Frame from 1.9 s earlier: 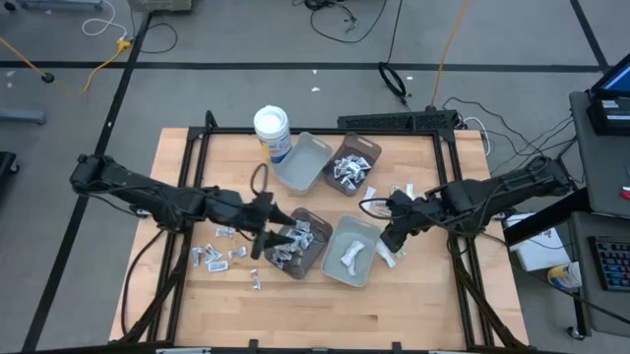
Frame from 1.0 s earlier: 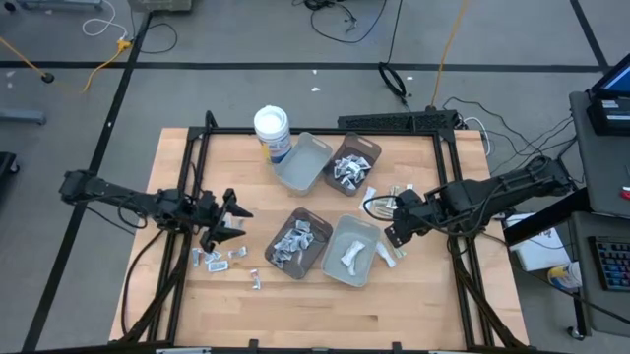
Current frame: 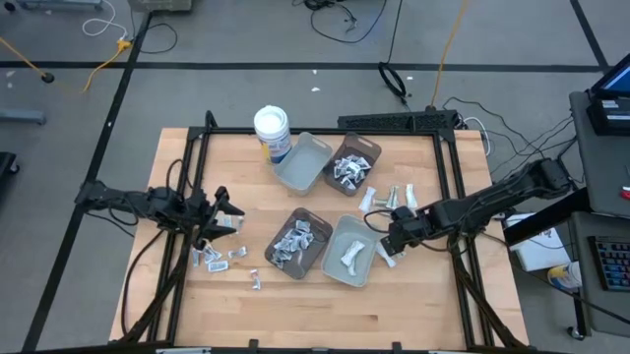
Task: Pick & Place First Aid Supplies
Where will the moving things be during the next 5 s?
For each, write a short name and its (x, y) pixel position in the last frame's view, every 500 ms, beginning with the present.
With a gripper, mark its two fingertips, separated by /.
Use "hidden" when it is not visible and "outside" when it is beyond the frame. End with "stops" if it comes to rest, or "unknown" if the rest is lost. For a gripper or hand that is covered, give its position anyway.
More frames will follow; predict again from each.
pale green-striped packet: (396, 248) hidden hidden hidden hidden (388, 246) hidden hidden hidden (344, 252) (344, 252)
robot's right gripper: (389, 246)/(399, 241) (387, 249)/(397, 244) (393, 248)/(393, 248) (408, 244)/(408, 244) (417, 239)/(417, 239) (390, 242)/(390, 242) (359, 250)/(359, 250) (354, 251)/(354, 251) (341, 250)/(351, 249) (344, 246)/(353, 244) (372, 251)/(381, 247)

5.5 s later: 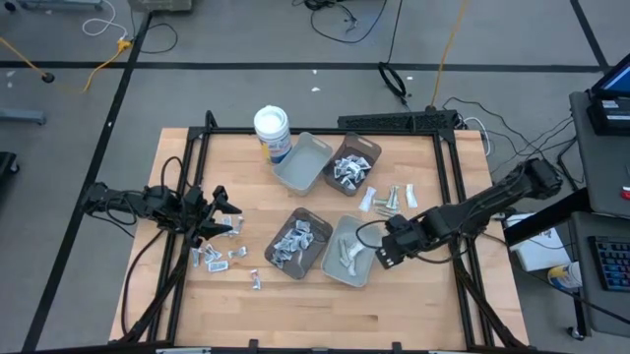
robot's right gripper: (390, 256)/(398, 252) (387, 262)/(394, 257) (385, 263)/(390, 259) (386, 261)/(386, 261) (389, 258)/(389, 258) (372, 248)/(372, 248) (350, 248)/(350, 248) (349, 254)/(349, 254) (342, 254)/(349, 253) (343, 247)/(353, 242) (348, 234)/(355, 227)

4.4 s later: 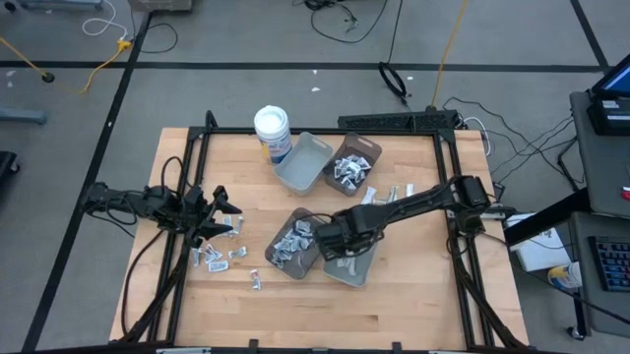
long white packet: (411, 196) (411, 196) (411, 196) (411, 196) (411, 196) (411, 196) (411, 196) (412, 196) (412, 190) (406, 187) (392, 201)
robot's right gripper: (343, 250)/(354, 245) (346, 237)/(353, 230) (371, 214)/(379, 208) (399, 196)/(407, 194) (410, 191)/(418, 190) (408, 189)/(415, 188) (407, 197)/(414, 196) (412, 198)/(412, 198) (413, 193)/(413, 193) (411, 186)/(411, 186) (393, 203)/(393, 203)

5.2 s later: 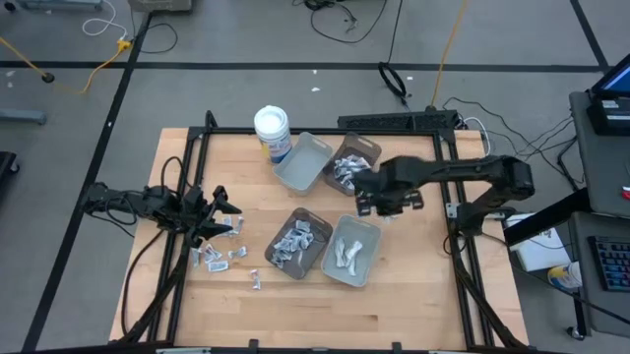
long white packet: (386, 210) (356, 243) (346, 253) (345, 253) hidden (348, 250) stops
robot's right gripper: (385, 214)/(385, 214) (361, 238)/(361, 238) (350, 258)/(350, 258) (345, 253)/(351, 251) (345, 244)/(357, 241) (359, 228)/(370, 225) (387, 201)/(398, 199) (396, 178)/(407, 178) (390, 193)/(400, 193) (387, 196)/(394, 195) (387, 187)/(387, 187)

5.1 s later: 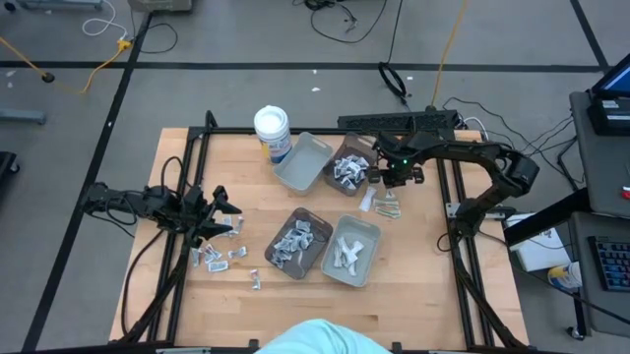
pale green-striped packet: (391, 188) (391, 184) (382, 202) (368, 234) (358, 249) (354, 252) stops
robot's right gripper: (386, 185)/(387, 185) (389, 178)/(389, 178) (379, 198)/(379, 198) (366, 232)/(366, 232) (353, 249)/(353, 249) (345, 252)/(346, 252) (342, 248)/(353, 244) (345, 242)/(351, 234) (370, 221)/(374, 212) (382, 195)/(386, 187) (386, 201)/(389, 192)

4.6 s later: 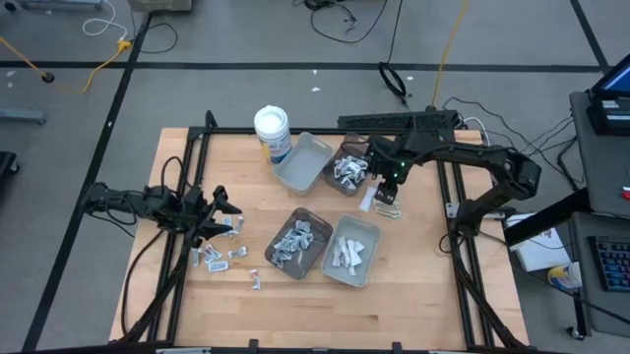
pale green-striped packet: (386, 203) (386, 203) (386, 203) (385, 201) (386, 194) (379, 207) (371, 225) hidden hidden hidden (342, 255)
robot's right gripper: (384, 192)/(387, 184) (386, 202)/(388, 193) (385, 205)/(387, 197) (386, 199)/(386, 199) (385, 192)/(385, 192) (389, 189)/(389, 189) (373, 217)/(373, 217) (356, 248)/(356, 248) (347, 258)/(347, 258) (344, 253)/(350, 251) (347, 251)/(355, 240)

